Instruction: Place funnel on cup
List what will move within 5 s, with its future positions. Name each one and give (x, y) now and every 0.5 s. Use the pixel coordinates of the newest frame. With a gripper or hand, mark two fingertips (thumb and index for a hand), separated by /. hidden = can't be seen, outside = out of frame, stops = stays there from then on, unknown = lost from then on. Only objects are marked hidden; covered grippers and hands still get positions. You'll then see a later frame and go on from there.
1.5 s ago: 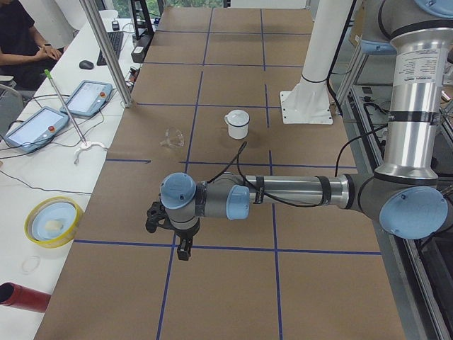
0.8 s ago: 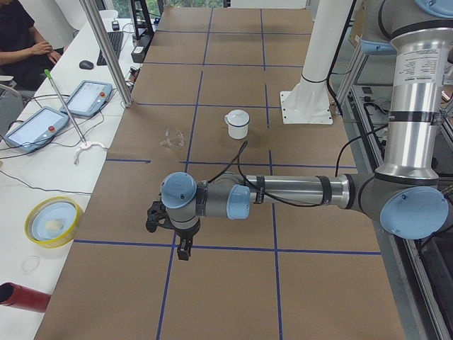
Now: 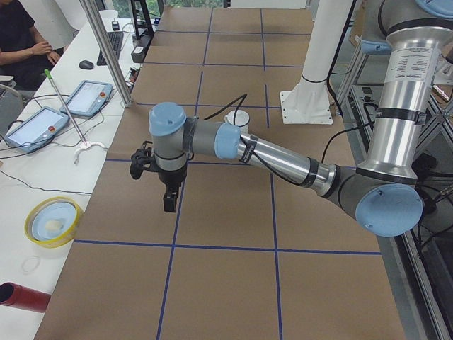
human hand on the left: (47, 43)/(52, 48) (48, 49)/(54, 53) (50, 54)/(55, 58) (51, 59)/(56, 62) stops
robot's left gripper: (173, 197)/(178, 175) (195, 147)/(198, 128) (212, 127)/(213, 110) (214, 119)/(215, 104) (219, 116)/(220, 102) (231, 119)/(232, 106) (240, 120)/(239, 107) (242, 118)/(242, 108) (242, 117)/(241, 109) (239, 117)/(239, 110) (238, 117)/(238, 111)

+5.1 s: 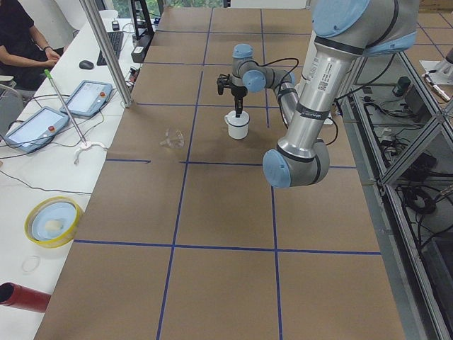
white round lid: (238, 117) (235, 115) (232, 112) (228, 113) (225, 125) (221, 136) (220, 143) (219, 147) stops
robot's left gripper: (238, 117)/(238, 111) (238, 117)/(238, 111) (236, 114)/(236, 109) (227, 109)/(227, 104) (225, 121)/(226, 116) (222, 134)/(222, 129) (220, 144)/(220, 139) (218, 149)/(218, 144) (217, 148)/(218, 135) (207, 135)/(202, 121) (187, 132)/(176, 119)

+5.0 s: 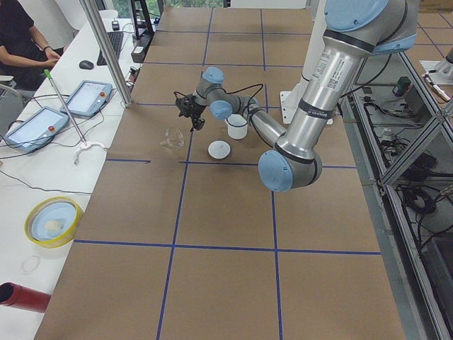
clear funnel: (173, 139) (173, 139) (172, 139) (170, 137) (168, 126) (186, 115) (208, 104) (223, 105) (237, 108) (238, 112) (238, 117)
robot's left gripper: (187, 132)/(176, 119) (172, 135)/(161, 121) (167, 138)/(158, 125) (163, 132)/(162, 130) (161, 120)/(161, 119) (174, 103)/(174, 102) (199, 96)/(199, 95) (230, 99)/(229, 98) (233, 102)/(233, 101) (235, 105)/(234, 104) (233, 111)/(230, 103)

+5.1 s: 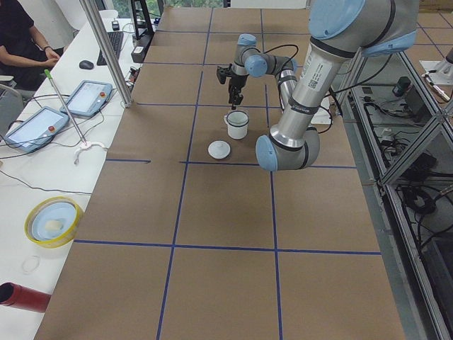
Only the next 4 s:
robot's left gripper: (233, 112)/(229, 102) (230, 106)/(227, 94) (213, 102)/(213, 88) (188, 135)/(194, 119) (178, 206)/(190, 185) (193, 249)/(201, 224) (198, 253)/(204, 226) (198, 255)/(203, 228) (199, 257)/(204, 230)

